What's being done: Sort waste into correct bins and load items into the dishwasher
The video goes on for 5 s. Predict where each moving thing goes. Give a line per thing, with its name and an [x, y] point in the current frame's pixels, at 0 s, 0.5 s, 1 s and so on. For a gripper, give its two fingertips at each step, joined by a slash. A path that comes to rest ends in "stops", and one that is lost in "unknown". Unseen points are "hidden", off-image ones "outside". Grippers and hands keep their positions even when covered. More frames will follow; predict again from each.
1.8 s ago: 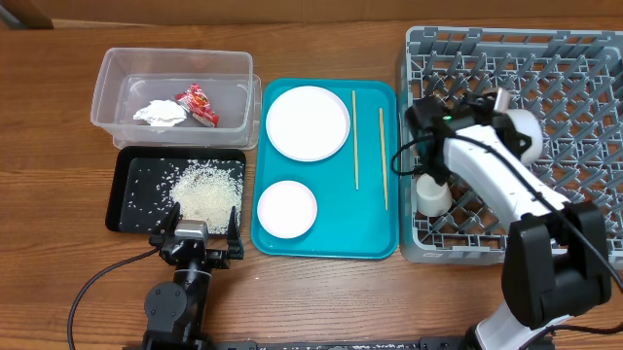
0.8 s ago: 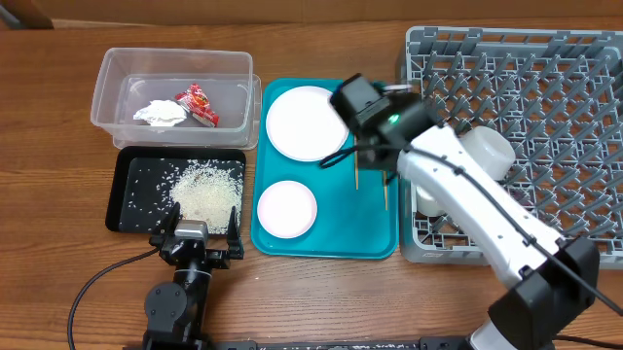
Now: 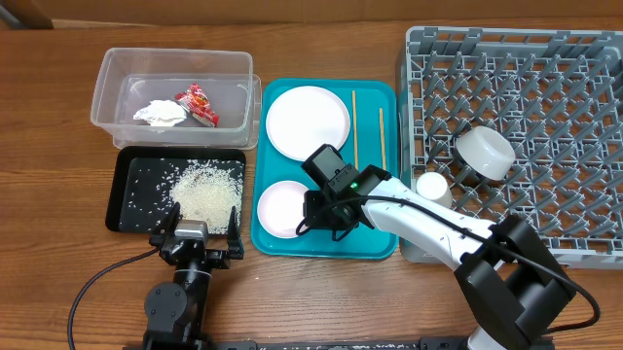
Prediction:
small pink bowl: [287, 209] [333, 183] hidden hidden hidden [550, 157] [541, 159] stops
pale pink plate: [308, 123] [308, 123] [308, 123] [308, 123] [308, 123] [308, 123] [308, 123] [308, 123] [305, 122] [368, 104] [464, 77]
robot's right gripper: [311, 219]/[320, 219] [356, 203]/[356, 203] [537, 148]/[537, 148] outside [611, 169]/[611, 169] [558, 155]/[584, 163] [450, 122]/[483, 129] [321, 133]/[346, 138] [324, 149]/[342, 155] [350, 152]/[350, 152] [452, 74]/[452, 74]

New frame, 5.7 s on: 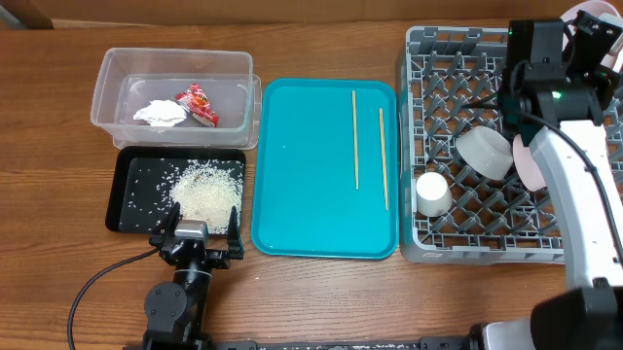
pale pink plate: [593, 42] [550, 58] [515, 70] stops
wooden chopstick: [355, 139] [355, 139] [355, 139] [355, 139] [361, 138] [350, 151] [412, 60] hidden hidden hidden hidden
robot's right gripper: [614, 82]/[615, 82] [560, 77]/[562, 78] [482, 76]/[502, 74] [335, 138]/[362, 132] [358, 153]/[370, 153] [350, 170]/[350, 170] [404, 102]/[405, 102] [414, 117]/[436, 116] [351, 135]/[372, 132] [371, 144]/[393, 143] [362, 166]/[363, 166]

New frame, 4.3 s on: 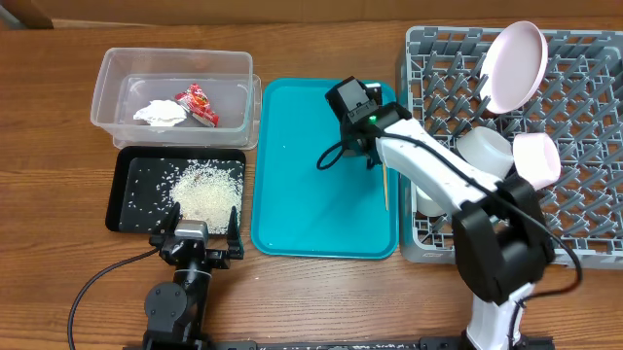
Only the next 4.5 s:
wooden chopstick: [384, 158] [372, 163] [371, 145] [427, 99] [420, 119] hidden [420, 119] stops
robot's right gripper: [362, 139]/[384, 138] [372, 157]/[374, 157] [372, 131]/[372, 131] [413, 96]/[435, 96] [365, 128]/[420, 112] [386, 198]/[444, 165] [493, 187]/[573, 172] [472, 197]/[531, 199] [450, 196]/[501, 194] [449, 196]/[499, 195]

